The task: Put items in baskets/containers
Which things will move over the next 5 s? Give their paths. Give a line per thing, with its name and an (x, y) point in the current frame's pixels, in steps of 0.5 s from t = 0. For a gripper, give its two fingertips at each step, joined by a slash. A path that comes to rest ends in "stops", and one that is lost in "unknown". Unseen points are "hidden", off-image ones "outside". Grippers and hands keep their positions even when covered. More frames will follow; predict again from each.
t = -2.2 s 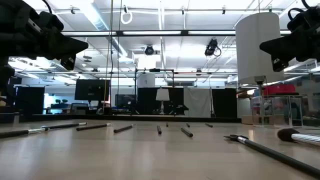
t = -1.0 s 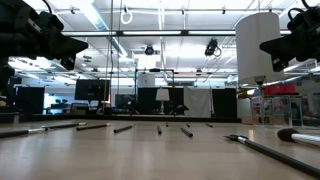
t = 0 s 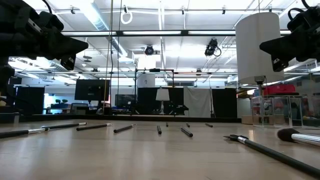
robot's right gripper: (262, 46)/(261, 48) (262, 36)/(260, 37) (249, 38)/(249, 38) (226, 37)/(226, 37) (202, 18)/(202, 20) (179, 50)/(184, 53) (169, 84)/(182, 87) (174, 114)/(188, 114) (178, 126)/(190, 126) (184, 133)/(190, 132) (181, 134)/(191, 133)

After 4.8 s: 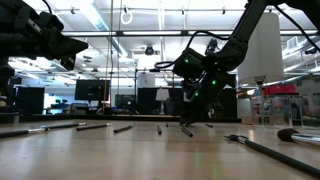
thin black makeup brush: (186, 125) (187, 125) (187, 125) (186, 125) (186, 125) (189, 125) (186, 120) (182, 94) (170, 53) (172, 29) (174, 26)
robot's left gripper: (88, 48)/(88, 47) (88, 48)/(88, 47) (88, 48)/(88, 47) (88, 48)/(88, 47) (88, 48)/(88, 47) (88, 48)/(88, 47) (88, 48)/(88, 47) (88, 48)/(88, 47) (88, 48)/(88, 47) (92, 31)/(92, 30) (107, 45)/(107, 45)
robot's right gripper: (184, 133)/(191, 133) (181, 134)/(191, 134) (184, 136)/(192, 135) (186, 137)/(188, 137) (186, 136)/(186, 136) (183, 129)/(184, 129) (181, 118)/(181, 118) (171, 89)/(172, 89) (162, 44)/(162, 44) (166, 19)/(166, 20) (167, 18)/(167, 18)

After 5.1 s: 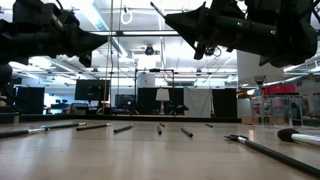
thin black makeup brush: (174, 27) (174, 30) (174, 33) (174, 39) (171, 71) (174, 71) (177, 74) (200, 74) (235, 48) (249, 71) (255, 84)
robot's left gripper: (110, 40)/(109, 39) (154, 37)/(152, 28) (165, 14)/(163, 6) (166, 19)/(166, 17) (168, 47)/(168, 46) (172, 48)/(172, 47) (172, 49)/(172, 48) (169, 52)/(170, 46) (168, 57)/(169, 52) (168, 61)/(168, 56) (168, 61)/(168, 56)
robot's right gripper: (167, 18)/(167, 19) (166, 23)/(166, 24) (166, 26)/(166, 26) (165, 29)/(165, 30) (172, 65)/(174, 69) (162, 64)/(167, 65) (160, 61)/(161, 61) (190, 61)/(191, 61) (230, 43)/(231, 43) (237, 63)/(237, 63) (247, 84)/(248, 84)

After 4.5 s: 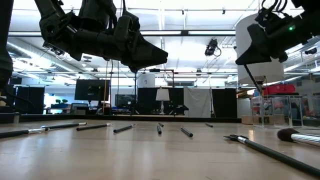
thin black makeup brush: (249, 71) (255, 84) (262, 97) (266, 105) stops
thin black makeup brush: (161, 125) (161, 125) (161, 125) (161, 125) (161, 125) (161, 125) (161, 125) (161, 125) (159, 125) (155, 125) (152, 123)
robot's left gripper: (168, 61)/(168, 56) (168, 61)/(168, 56) (168, 61)/(168, 56) (168, 61)/(168, 56) (168, 61)/(168, 56) (164, 72)/(165, 68) (152, 100)/(159, 97) (152, 110)/(165, 110) (154, 122)/(165, 122) (149, 133)/(156, 134) (151, 135)/(153, 135)
robot's right gripper: (237, 63)/(237, 63) (247, 84)/(248, 84) (250, 96)/(251, 97) (249, 96)/(253, 96) (239, 64)/(243, 66) (205, 32)/(206, 36) (193, 59)/(196, 61) (194, 61)/(196, 62) (194, 62)/(197, 63) (197, 60)/(199, 62) (198, 59)/(200, 61)

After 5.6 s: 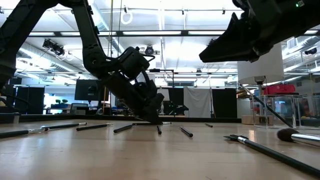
thin black makeup brush: (152, 123) (146, 123) (143, 123) (145, 125) (142, 124) (144, 124) (145, 124) (142, 123) (152, 108) (157, 81) (161, 52)
robot's left gripper: (155, 136)/(155, 136) (152, 125)/(152, 125) (152, 123)/(152, 123) (153, 125)/(155, 125) (146, 124)/(148, 125) (150, 130)/(153, 131) (149, 135)/(150, 135) (152, 126)/(152, 126) (162, 107)/(162, 107) (176, 55)/(176, 55) (176, 43)/(176, 43)
robot's right gripper: (202, 58)/(203, 60) (202, 58)/(203, 60) (202, 58)/(203, 60) (202, 58)/(203, 60) (200, 59)/(202, 61) (199, 59)/(201, 61) (199, 59)/(201, 61) (200, 58)/(202, 60) (197, 81)/(201, 85) (195, 71)/(199, 77) (185, 30)/(188, 39)

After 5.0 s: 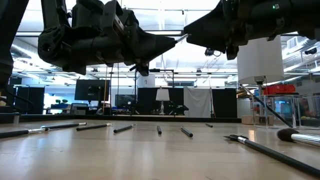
thin black makeup brush: (266, 106) (266, 106) (266, 106) (266, 106) (266, 106) (266, 106) (266, 106) (267, 106) (274, 106) (281, 105) (281, 105)
thin black makeup brush: (161, 52) (163, 45) (163, 45) (163, 46) (205, 49) (270, 48) (290, 73) (300, 99) (302, 104) (301, 103) (299, 104)
clear acrylic organizer: (289, 112) (289, 112) (289, 112) (289, 112) (289, 112) (289, 112) (289, 112) (289, 112) (293, 111) (298, 111) (298, 111)
robot's left gripper: (176, 43)/(176, 43) (180, 37)/(180, 36) (180, 37)/(180, 36) (180, 38)/(180, 36) (180, 58)/(180, 51) (180, 64)/(179, 57) (180, 67)/(179, 60) stops
robot's right gripper: (185, 30)/(188, 39) (185, 31)/(185, 34) (184, 29)/(185, 33) (184, 31)/(184, 32) (210, 20)/(210, 20) (269, 30)/(269, 30) (282, 59)/(282, 59) (285, 81)/(285, 81) (286, 89)/(287, 88) (285, 91)/(287, 91) (278, 73)/(281, 75)

